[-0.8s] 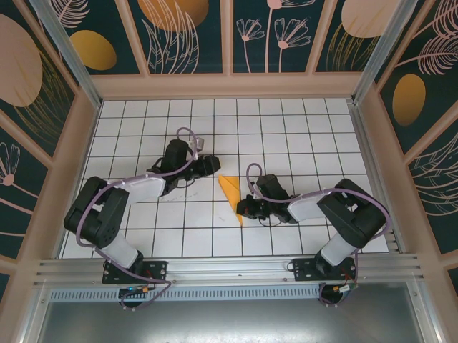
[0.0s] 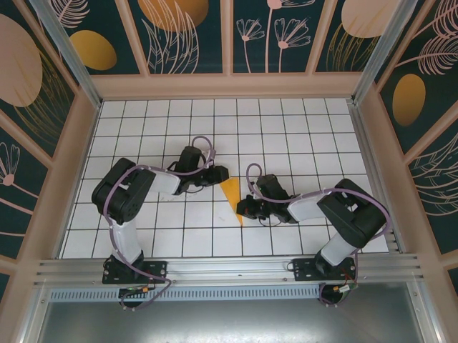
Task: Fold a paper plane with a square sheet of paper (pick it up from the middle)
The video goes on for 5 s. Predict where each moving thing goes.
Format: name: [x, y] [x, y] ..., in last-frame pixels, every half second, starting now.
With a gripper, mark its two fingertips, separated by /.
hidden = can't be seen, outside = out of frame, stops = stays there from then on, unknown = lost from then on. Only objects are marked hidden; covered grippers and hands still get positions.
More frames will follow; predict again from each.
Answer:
orange folded paper: [232, 194] [232, 194] [232, 195] [231, 197] [229, 199] [228, 199] [228, 199] [228, 199] [229, 191] [230, 181] [231, 175]
robot's left gripper: [223, 177]/[229, 175] [209, 166]/[217, 163] [212, 181]/[225, 179] [214, 191]/[222, 189] [210, 195]/[215, 194] [210, 195]/[215, 194] [210, 194]/[215, 193] [211, 194]/[215, 193] [206, 188]/[212, 187] [189, 184]/[195, 182] [187, 183]/[194, 181]
robot's right gripper: [236, 211]/[236, 211] [235, 211]/[236, 211] [255, 188]/[262, 192] [244, 195]/[253, 199] [233, 200]/[243, 203] [231, 197]/[241, 199] [226, 199]/[235, 199] [225, 205]/[234, 205] [229, 202]/[231, 202] [232, 179]/[235, 179] [230, 180]/[237, 180]

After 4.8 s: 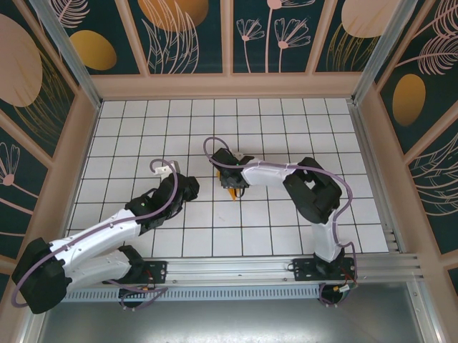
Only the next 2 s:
robot's left gripper: [187, 183]/[194, 181] [178, 180]/[188, 176] [121, 173]/[146, 159] [117, 166]/[143, 158] [113, 162]/[139, 154]
robot's right gripper: [230, 180]/[236, 180] [226, 170]/[242, 170] [303, 151]/[326, 157] [314, 153]/[334, 157] [309, 155]/[333, 159]

